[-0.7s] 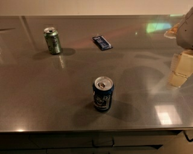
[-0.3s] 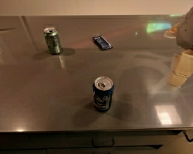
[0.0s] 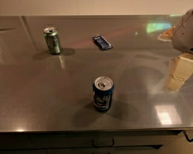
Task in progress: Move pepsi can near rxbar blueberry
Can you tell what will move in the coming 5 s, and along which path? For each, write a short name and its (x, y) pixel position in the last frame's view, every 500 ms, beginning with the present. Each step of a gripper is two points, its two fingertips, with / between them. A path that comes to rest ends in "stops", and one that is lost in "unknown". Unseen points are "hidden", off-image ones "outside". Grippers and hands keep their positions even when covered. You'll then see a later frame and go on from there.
blue Pepsi can: (103, 94) (103, 94) (103, 94) (103, 94) (103, 94) (103, 94) (103, 94) (103, 92) (106, 82) (109, 67) (111, 51)
robot gripper with cream fingers: (159, 38)/(169, 91) (141, 48)/(156, 104) (126, 54)/(142, 111) (112, 58)/(130, 114) (105, 61)/(122, 116) (100, 64)/(117, 117) (97, 72)/(110, 112) (97, 77)/(106, 102) (100, 69)/(106, 89) (105, 54)/(109, 73) (107, 38)/(109, 57)

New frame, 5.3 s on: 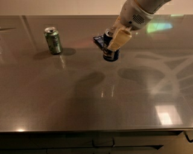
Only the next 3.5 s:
blue Pepsi can: (112, 45) (111, 39) (112, 37) (113, 37) (113, 38) stops
robot gripper with cream fingers: (109, 32)/(110, 49) (108, 28)/(109, 43) (109, 26)/(109, 40) (110, 27)/(110, 39) (111, 28)/(111, 40) (112, 30)/(111, 42) stops

